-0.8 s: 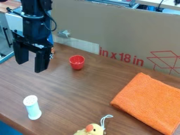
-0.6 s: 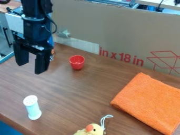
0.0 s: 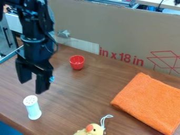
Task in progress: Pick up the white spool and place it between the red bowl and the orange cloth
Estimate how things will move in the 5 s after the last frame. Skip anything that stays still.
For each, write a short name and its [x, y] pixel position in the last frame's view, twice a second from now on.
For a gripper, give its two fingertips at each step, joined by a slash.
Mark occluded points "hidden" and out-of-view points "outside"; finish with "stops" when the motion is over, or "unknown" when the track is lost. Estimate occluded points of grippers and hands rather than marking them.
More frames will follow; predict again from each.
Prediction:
white spool: [32, 107] [32, 107] [32, 107] [32, 108] [32, 104] [64, 74] [89, 67] [102, 68] [107, 72] stops
black robot gripper: [26, 81]/[41, 92] [27, 93]/[42, 104] [23, 98]/[37, 109] [24, 106]/[35, 115] [25, 105]/[35, 112] [56, 77]/[65, 82] [82, 68]/[90, 74] [97, 69]/[103, 75] [100, 71]/[109, 79] [89, 58]/[102, 68] [62, 59]/[77, 70]

